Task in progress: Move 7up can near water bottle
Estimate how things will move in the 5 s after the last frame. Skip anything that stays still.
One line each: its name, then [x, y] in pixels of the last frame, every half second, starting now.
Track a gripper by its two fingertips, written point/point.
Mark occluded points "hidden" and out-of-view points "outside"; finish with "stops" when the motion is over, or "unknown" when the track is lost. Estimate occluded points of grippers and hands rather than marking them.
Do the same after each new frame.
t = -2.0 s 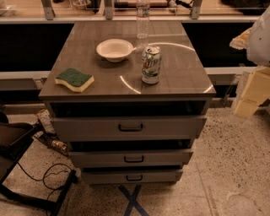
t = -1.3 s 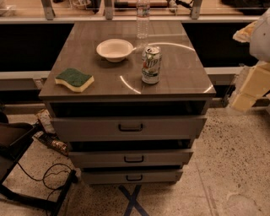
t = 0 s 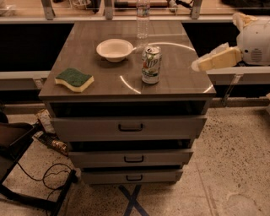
7up can: [151, 65] [151, 65] [151, 65] [151, 65] [151, 65] [151, 65] [151, 65] [152, 63] [150, 63] [150, 62] [153, 56]
robot gripper: [193, 66]/[235, 16] [180, 66]/[218, 25] [166, 70]/[198, 37] [159, 72]/[189, 41] [153, 74]/[181, 44] [149, 76]/[175, 46] [145, 70]/[166, 47] [145, 63]/[161, 46] [144, 61]/[157, 47] [143, 60]/[157, 46] [146, 53]/[160, 39]

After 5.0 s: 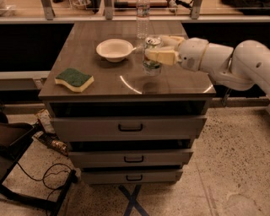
7up can: [153, 56] [163, 27] [172, 0] hidden hidden hidden [172, 0] [173, 1] [172, 4] [172, 8] [171, 12]
robot gripper: [146, 53]/[160, 39] [151, 32]/[167, 17] outside outside outside outside outside outside outside outside [164, 4]/[178, 0]

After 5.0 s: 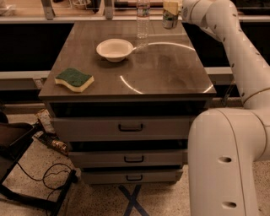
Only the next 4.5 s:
7up can: [171, 12] [169, 17] [168, 22] [168, 26] [167, 28] stops
robot gripper: [164, 4]/[178, 0] [163, 10]/[177, 4] [161, 16]/[175, 10] [161, 21]/[175, 15] [160, 23]/[174, 16] [160, 24]/[174, 18] [159, 23]/[173, 18] [158, 25]/[177, 18] [155, 26]/[186, 16] [153, 27]/[192, 14]

